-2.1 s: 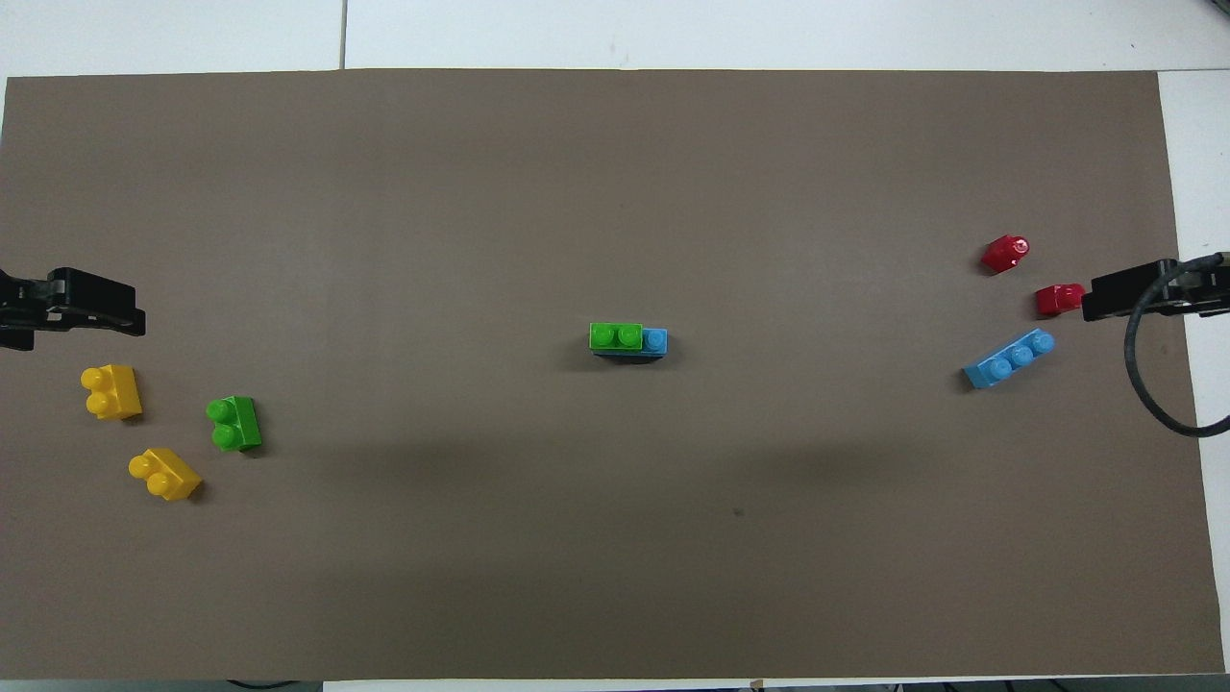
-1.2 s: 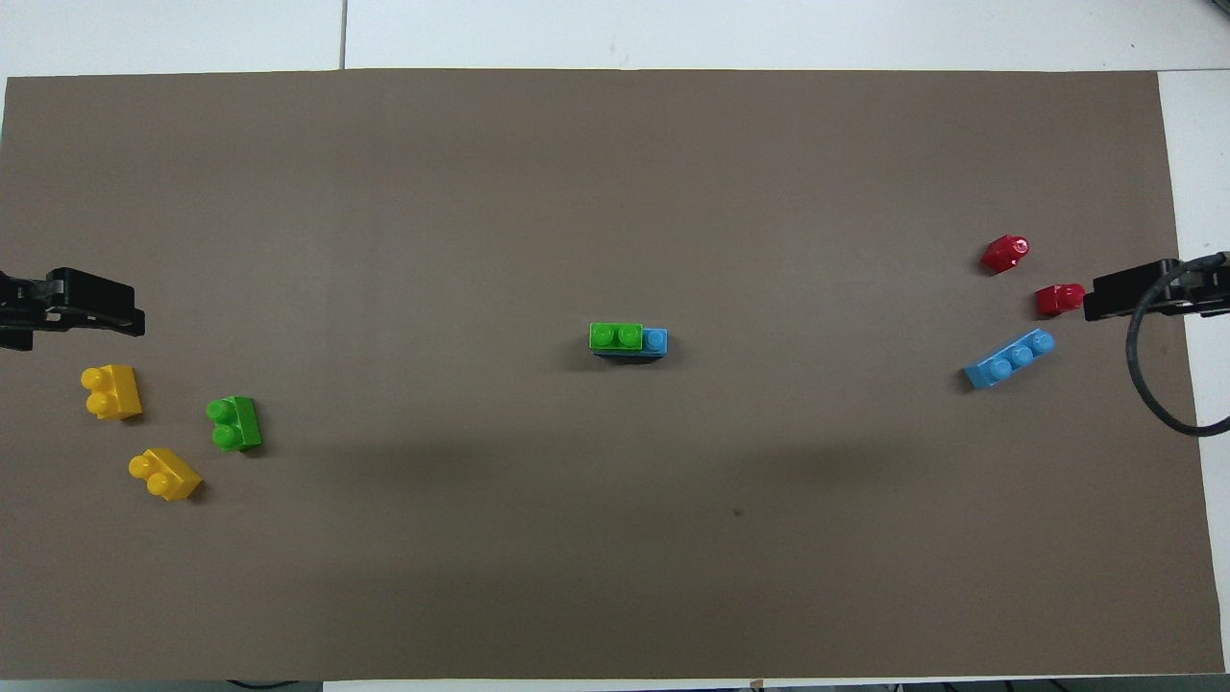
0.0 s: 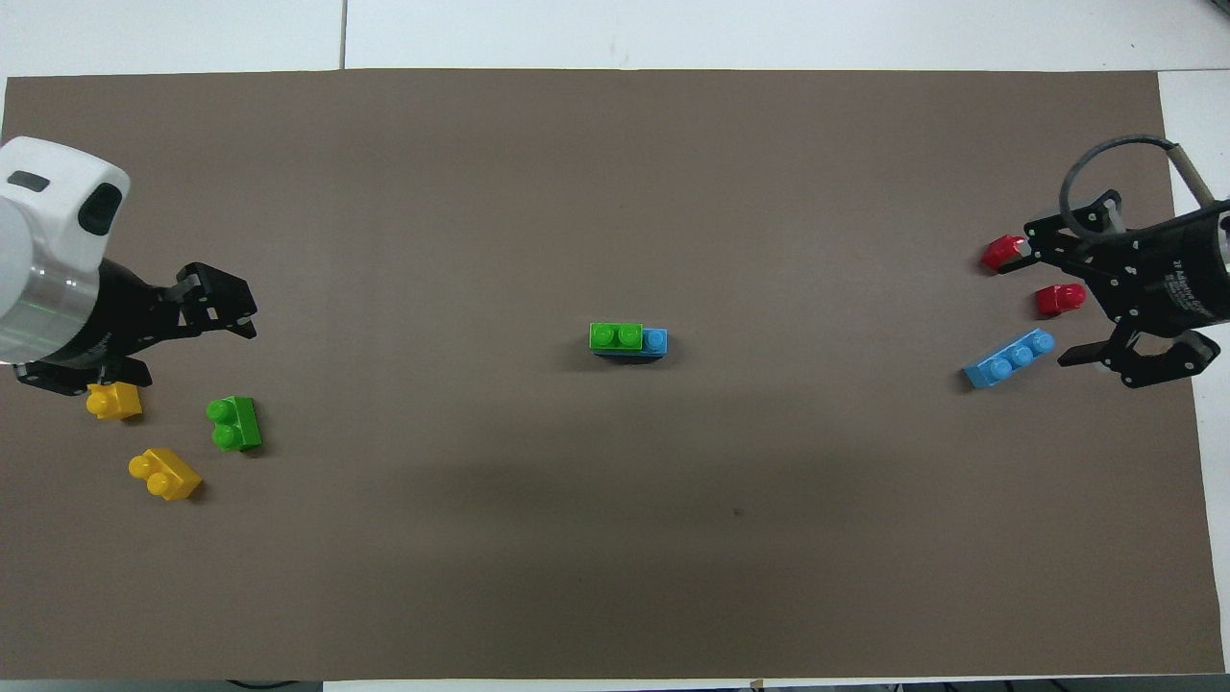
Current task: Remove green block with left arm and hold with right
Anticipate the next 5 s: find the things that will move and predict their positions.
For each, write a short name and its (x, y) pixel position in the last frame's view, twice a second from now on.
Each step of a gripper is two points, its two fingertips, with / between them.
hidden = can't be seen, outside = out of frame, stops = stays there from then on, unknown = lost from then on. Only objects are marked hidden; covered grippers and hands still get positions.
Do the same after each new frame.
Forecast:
robot's left gripper: (240, 326)/(143, 370) (357, 320)/(297, 401) (437, 326)/(409, 418) (495, 326)/(482, 415) (557, 320)/(553, 401) (577, 297)/(581, 374) (589, 286)/(596, 357) (587, 285)/(595, 355) (590, 298)/(599, 366) stops
robot's right gripper: (1065, 352)/(1008, 268) (937, 338)/(910, 248) (811, 319)/(803, 234) (763, 340)/(759, 261) (718, 350)/(718, 274) (696, 354)/(697, 280) (677, 359)/(679, 290) (658, 361)/(663, 293) (653, 359)/(656, 298) (654, 348)/(659, 294) (654, 340)/(658, 298)

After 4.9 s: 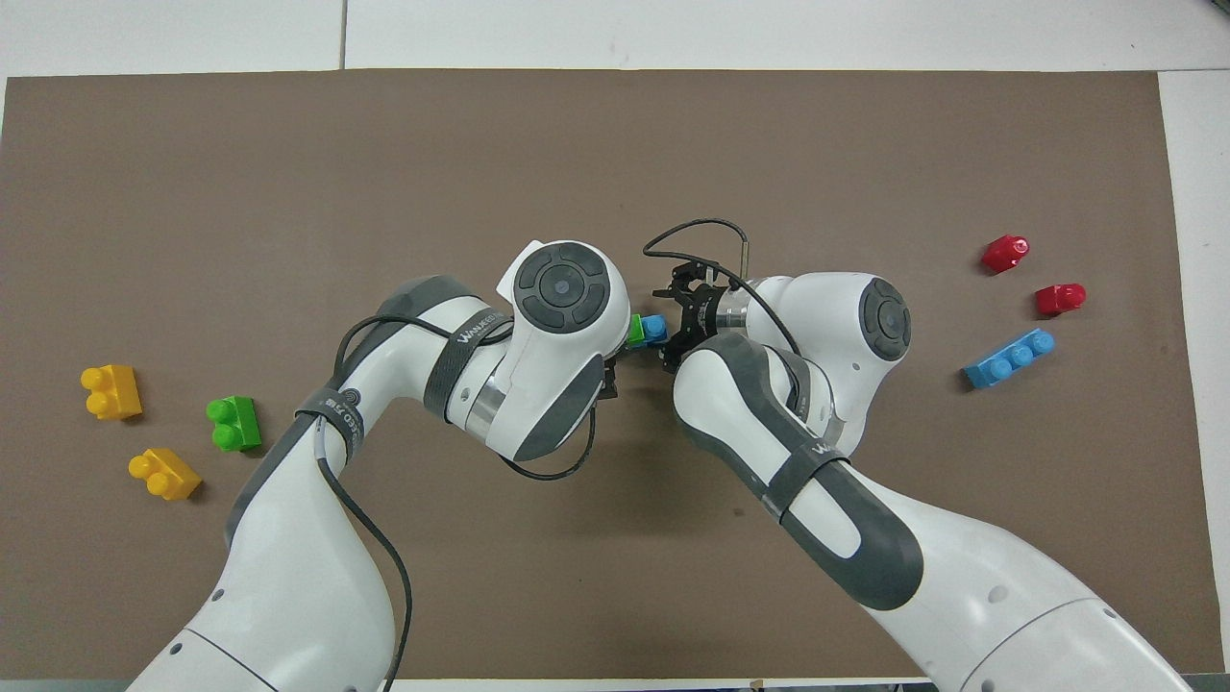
green block: (617, 333) (617, 329) hidden hidden (611, 321) (599, 308) (565, 312) (482, 320) (383, 312) (297, 314) (250, 317)
long blue block: (630, 334) (627, 327) (622, 323) (622, 323) (621, 323) (621, 321) (642, 293) (816, 270) (910, 283) (931, 282) (930, 283)
robot's left gripper: (593, 302)/(603, 369) (594, 302)/(605, 370) (594, 301)/(607, 368) (594, 306)/(604, 355) (593, 309)/(599, 334) (582, 298)/(588, 324) (550, 301)/(554, 329) (473, 305)/(471, 331) (369, 296)/(363, 321) (291, 296)/(279, 319) (240, 294)/(226, 316)
robot's right gripper: (654, 343)/(659, 296) (653, 333)/(656, 304) (651, 332)/(654, 307) (651, 332)/(653, 307) (651, 332)/(653, 307) (652, 330)/(653, 305) (664, 309)/(666, 284) (848, 272)/(845, 244) (951, 291)/(947, 265) stops

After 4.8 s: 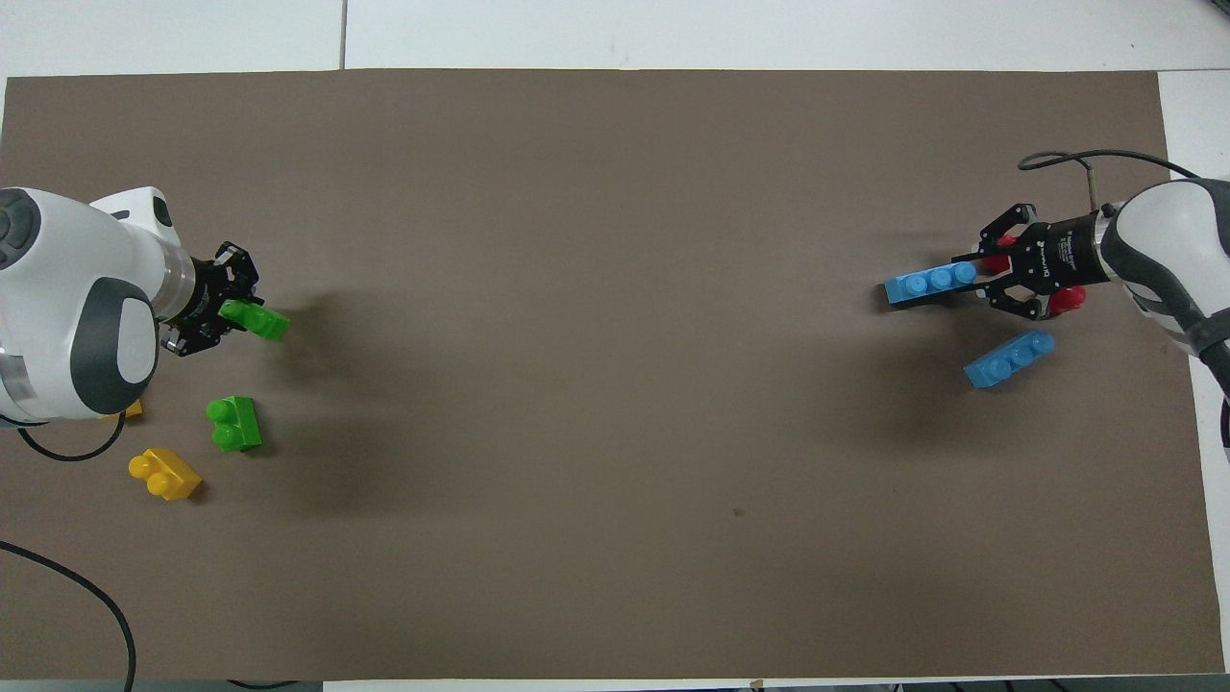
green block: (256, 319) (243, 314) (233, 309) stops
robot's left gripper: (254, 299)/(240, 321) (235, 292)/(221, 313) (232, 288)/(215, 307) (239, 275)/(199, 314) (214, 254)/(162, 304) (180, 262)/(106, 298) (159, 276)/(70, 297) (161, 295)/(62, 312) (170, 330)/(67, 344) (164, 333)/(64, 351) (175, 332)/(74, 349)
robot's right gripper: (960, 286)/(957, 261) (959, 288)/(955, 262) (974, 296)/(966, 240) (1020, 276)/(1001, 198) (1086, 272)/(1025, 210) (1146, 281)/(1055, 254) (1176, 324)/(1070, 322) (1194, 312)/(1085, 311) (1202, 303)/(1091, 302) (1188, 301)/(1078, 303) (1178, 300)/(1069, 304)

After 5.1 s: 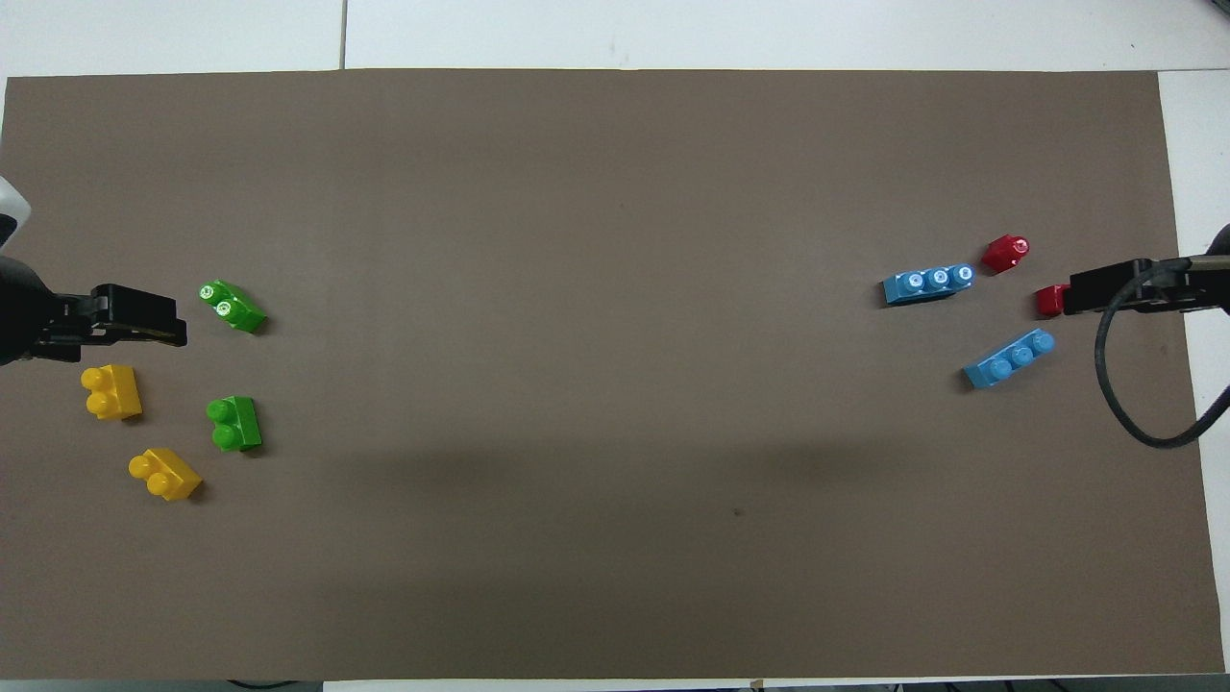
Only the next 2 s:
robot's left gripper: (174, 332)/(73, 348) (165, 331)/(63, 340) (155, 330)/(50, 338) stops

